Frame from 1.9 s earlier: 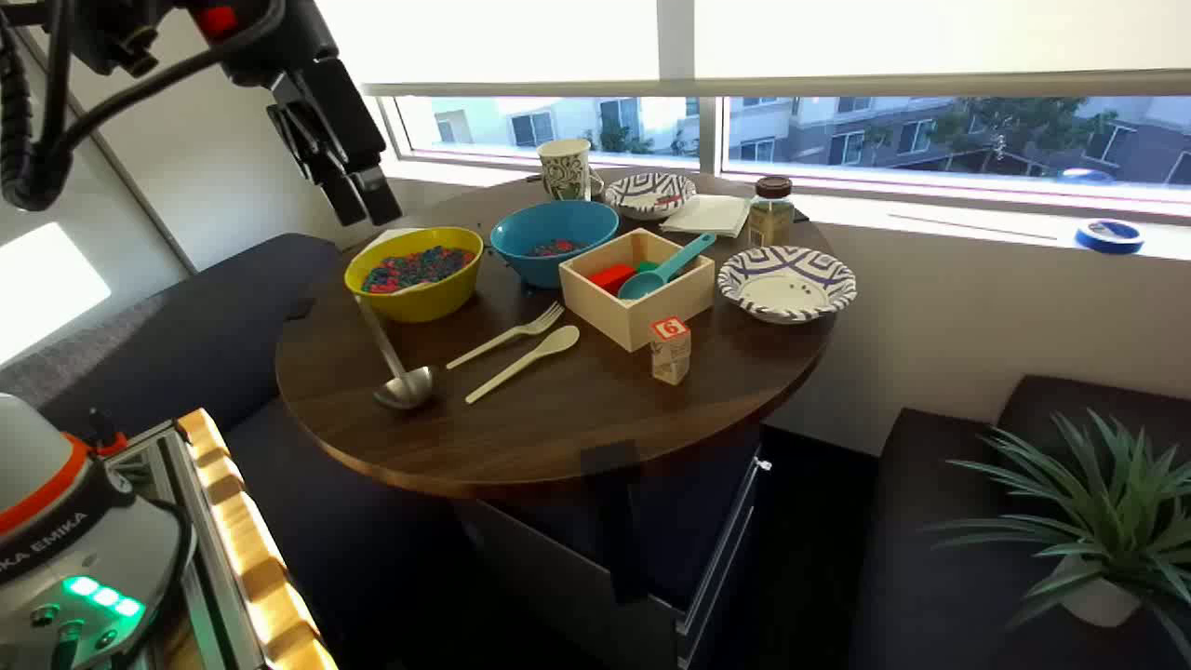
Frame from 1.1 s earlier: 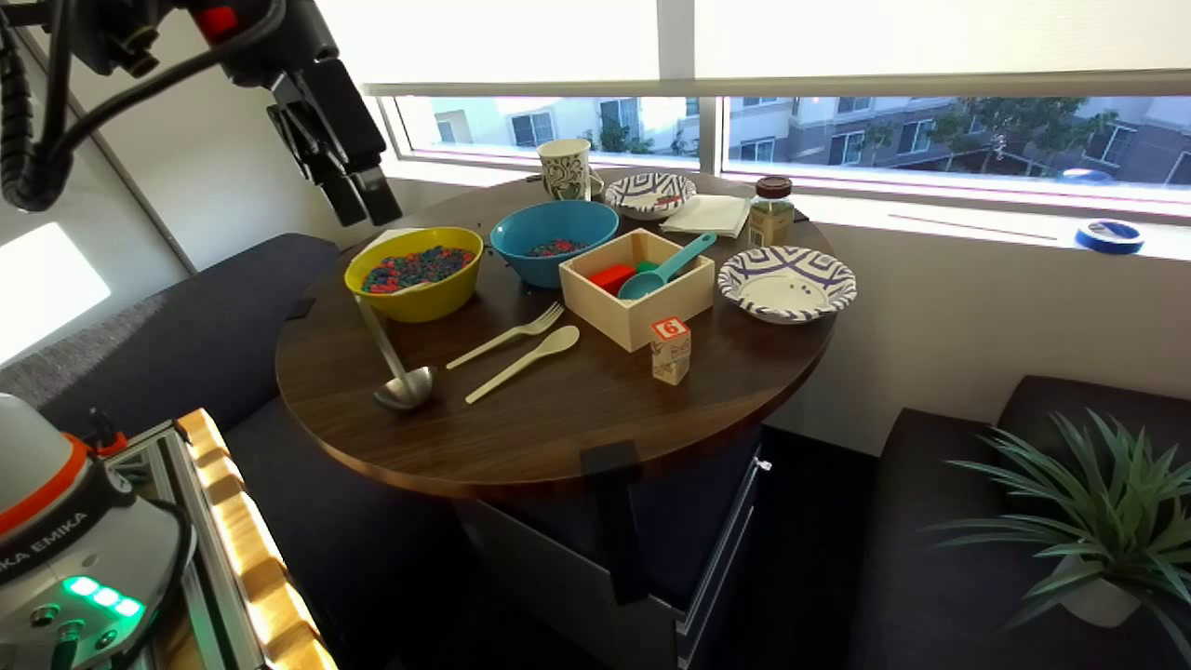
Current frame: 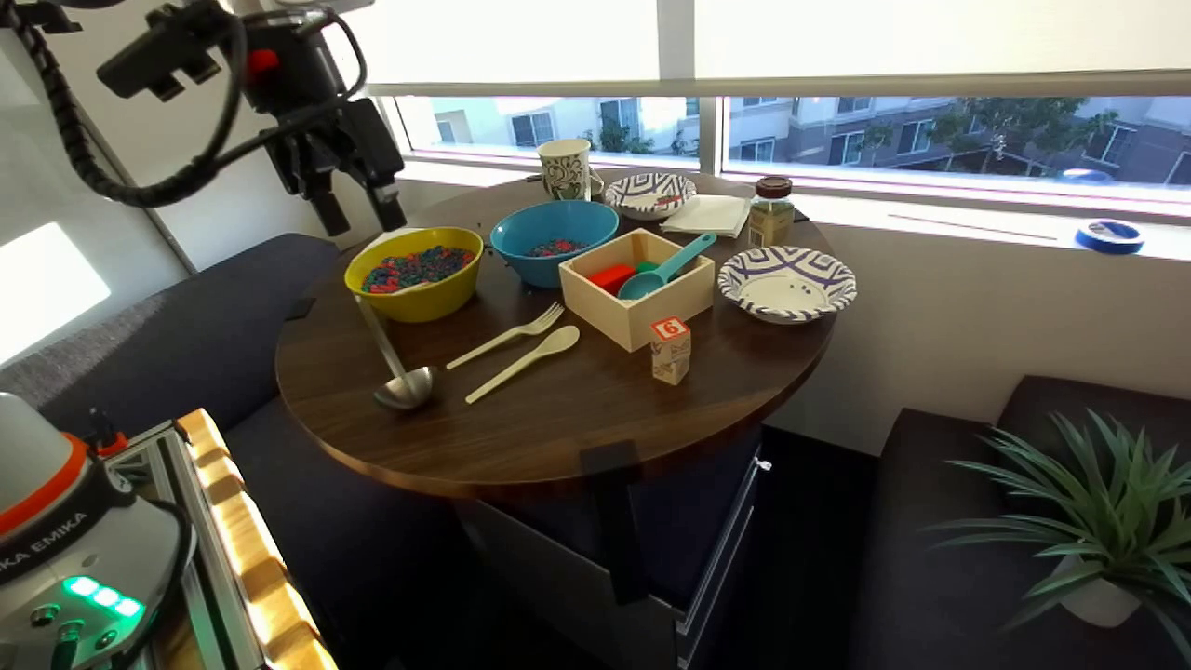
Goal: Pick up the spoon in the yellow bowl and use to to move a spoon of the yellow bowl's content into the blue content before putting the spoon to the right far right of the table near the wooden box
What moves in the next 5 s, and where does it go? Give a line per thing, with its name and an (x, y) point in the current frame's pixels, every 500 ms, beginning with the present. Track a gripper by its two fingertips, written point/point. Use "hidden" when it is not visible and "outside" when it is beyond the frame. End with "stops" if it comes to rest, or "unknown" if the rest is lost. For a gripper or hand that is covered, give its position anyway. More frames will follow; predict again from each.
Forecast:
gripper: (395, 229)/(343, 235) (400, 257)/(330, 268) (413, 265)/(342, 285) (419, 273)/(388, 285) (425, 277)/(397, 288) (435, 279)/(402, 291) (438, 283)/(408, 294) (427, 289)/(417, 292) (423, 279)/(414, 282) (419, 263)/(409, 267) (415, 268)/(405, 273)

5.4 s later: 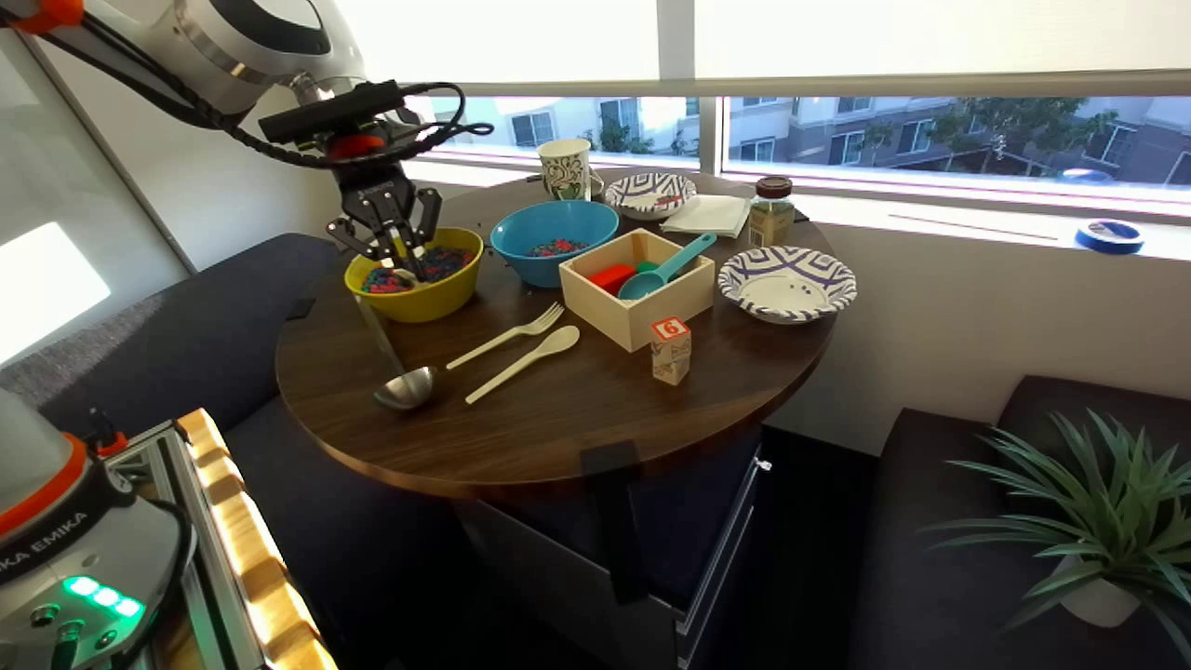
cream plastic spoon: (408, 275) (418, 281) (430, 277) (432, 269) (434, 261) (439, 242) (458, 209) (495, 208) (536, 231) (538, 221) (543, 180)
gripper: (423, 281)/(413, 285) (430, 280)/(420, 284) (440, 278)/(431, 281) (445, 275)/(435, 278) (439, 267)/(429, 271) (442, 243)/(432, 247) (464, 204)/(454, 208) (507, 201)/(497, 205) (543, 236)/(533, 239) (542, 219)/(534, 225) (546, 170)/(540, 179)

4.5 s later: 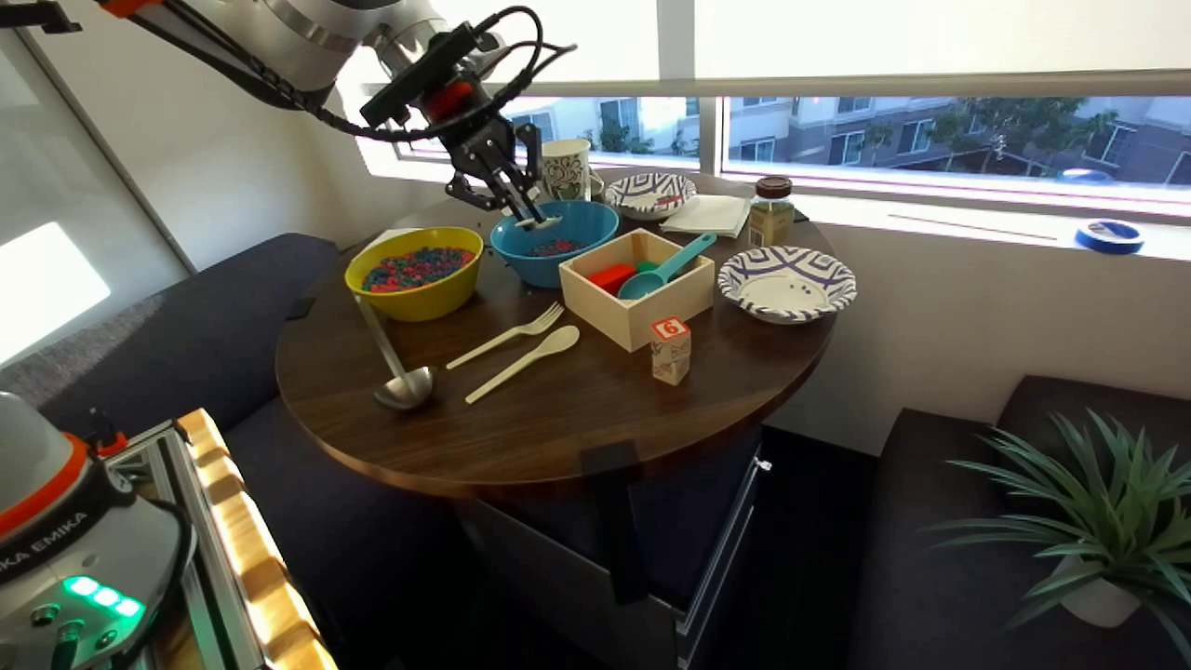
cream plastic spoon: (538, 223) (542, 183) (540, 181) (506, 182) (470, 183) (439, 191) (492, 285) (535, 331) (544, 353) (552, 375) (560, 395)
gripper: (542, 222)/(534, 228) (546, 173)/(539, 182) (543, 165)/(538, 174) (513, 176)/(506, 186) (456, 124)/(448, 135) (442, 197)/(434, 205) (489, 303)/(482, 303) (528, 352)/(521, 348) (526, 382)/(519, 376) (540, 401)/(532, 395) (561, 364)/(524, 347)

